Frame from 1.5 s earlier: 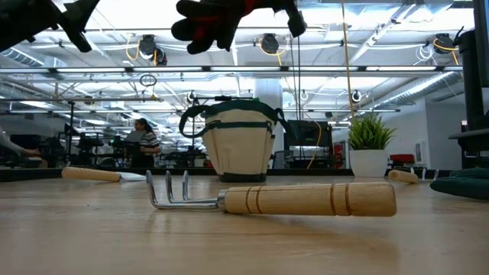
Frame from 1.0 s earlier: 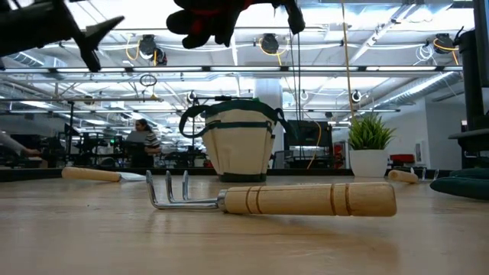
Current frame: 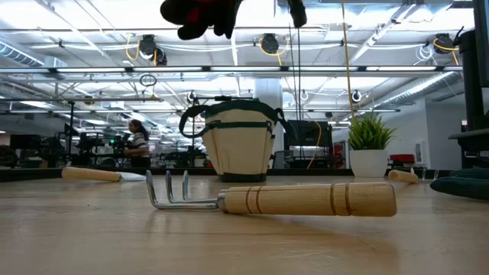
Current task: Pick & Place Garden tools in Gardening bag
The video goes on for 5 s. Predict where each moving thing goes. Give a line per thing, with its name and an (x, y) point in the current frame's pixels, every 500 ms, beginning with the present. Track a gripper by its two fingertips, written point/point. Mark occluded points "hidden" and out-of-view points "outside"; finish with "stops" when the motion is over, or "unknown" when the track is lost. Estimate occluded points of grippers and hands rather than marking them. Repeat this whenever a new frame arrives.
robot's left gripper: outside outside (237, 8)/outside (237, 7)/outside (253, 11)/outside outside outside outside outside outside outside
robot's right gripper: outside outside outside outside outside outside outside outside outside outside (244, 1)/outside

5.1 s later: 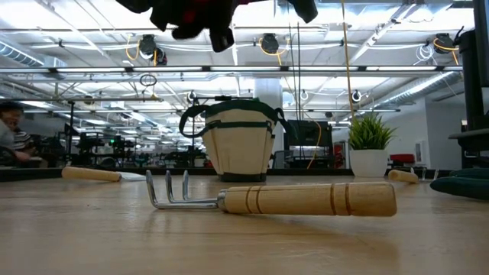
black and red gloves: (202, 8) (205, 14) (208, 21) (216, 34) (231, 57) (228, 75) (233, 89) (236, 91) (241, 96) stops
robot's left gripper: outside (231, 12)/(231, 10) (214, 5)/(214, 3) outside (248, 26)/(249, 25) (247, 46)/(248, 45) (250, 56)/(251, 55) (250, 62)/(250, 61) (256, 72)/(256, 71) (256, 64)/(256, 63) (256, 68)/(257, 68)
robot's right gripper: (247, 3)/outside (262, 13)/outside (273, 25)/(272, 12) (284, 33)/(285, 23) (299, 27)/(299, 27) stops

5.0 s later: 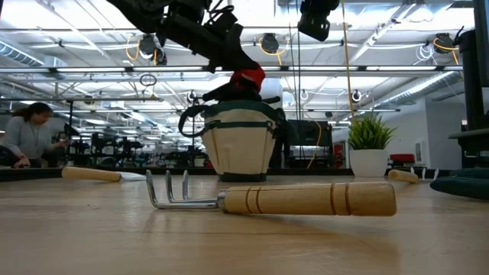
black and red gloves: (241, 94) (236, 88) (232, 83) (230, 85) (233, 96) (233, 103) (231, 107) (229, 108) hidden hidden hidden
beige and green gardening bag: (238, 141) (238, 141) (237, 141) (235, 141) (235, 141) (232, 140) (227, 139) stops
robot's left gripper: (256, 68)/(257, 68) (256, 63)/(257, 63) (251, 49)/(252, 48) (250, 58)/(251, 57) (256, 66)/(257, 66) (256, 77)/(256, 77) (252, 84)/(252, 83) (250, 93)/(251, 92) (251, 104)/(252, 104) (251, 110)/(252, 109) (249, 110)/(251, 110)

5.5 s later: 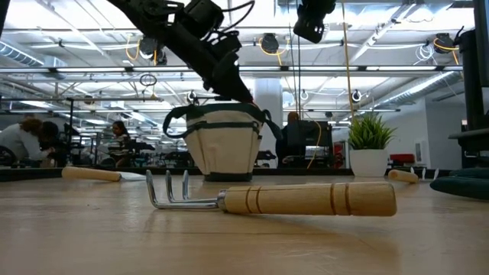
robot's left gripper: (245, 99)/(251, 98) (242, 101)/(246, 100) (242, 114)/(243, 114) (241, 128)/(242, 127) (241, 108)/(244, 107) (222, 64)/(227, 58) (152, 85)/(156, 81) (113, 125)/(120, 124) (82, 148)/(90, 148) (91, 154)/(100, 152) (87, 156)/(103, 154)
robot's right gripper: (299, 30)/(299, 30) (299, 30)/(299, 30) (299, 30)/(299, 30) (299, 30)/(299, 30) (299, 29)/(299, 29) (299, 29)/(299, 29) (299, 28)/(299, 28) (316, 12)/(316, 12) (329, 12)/(329, 12) (329, 25)/(329, 25) (335, 26)/(335, 26)

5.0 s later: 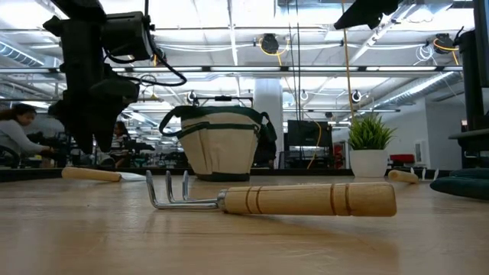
wooden-handled trowel: (103, 175) (103, 175) (103, 175) (101, 175) (99, 175) (98, 162) (118, 123) (146, 73) (163, 43) hidden hidden
robot's left gripper: (87, 156)/(103, 154) (83, 175)/(102, 173) (76, 185)/(92, 184) (78, 186)/(82, 186) (76, 186)/(80, 186) (68, 172)/(72, 171) (102, 125)/(106, 122) (124, 89)/(127, 83) (166, 20)/(167, 11) outside outside
robot's right gripper: (335, 26)/(335, 26) (336, 27)/(336, 27) (336, 27)/(336, 27) (334, 23)/(334, 23) (334, 23)/(334, 23) (334, 23)/(334, 23) (334, 23)/(334, 23) (344, 25)/(344, 25) (344, 50)/(344, 50) (342, 56)/(342, 56) (342, 56)/(342, 56)

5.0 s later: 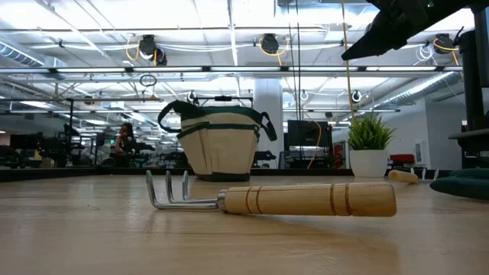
wooden-handled trowel: hidden hidden hidden (186, 3) (208, 13) (223, 24) (225, 31) (225, 36) (225, 39) (228, 40) (239, 42)
robot's left gripper: outside outside outside (181, 17)/(182, 11) (194, 30)/(196, 26) (205, 40)/(207, 38) (209, 39)/(210, 38) (203, 48)/(204, 48) (203, 50)/(205, 50) (205, 50)/(207, 49) (218, 53)/(220, 51)
robot's right gripper: (342, 56)/(342, 56) (342, 56)/(342, 56) (342, 57)/(342, 57) (331, 35)/(331, 35) (329, 30)/(329, 30) (324, 9)/(324, 9) outside outside outside (240, 9)/(240, 3) (237, 16)/(237, 11)

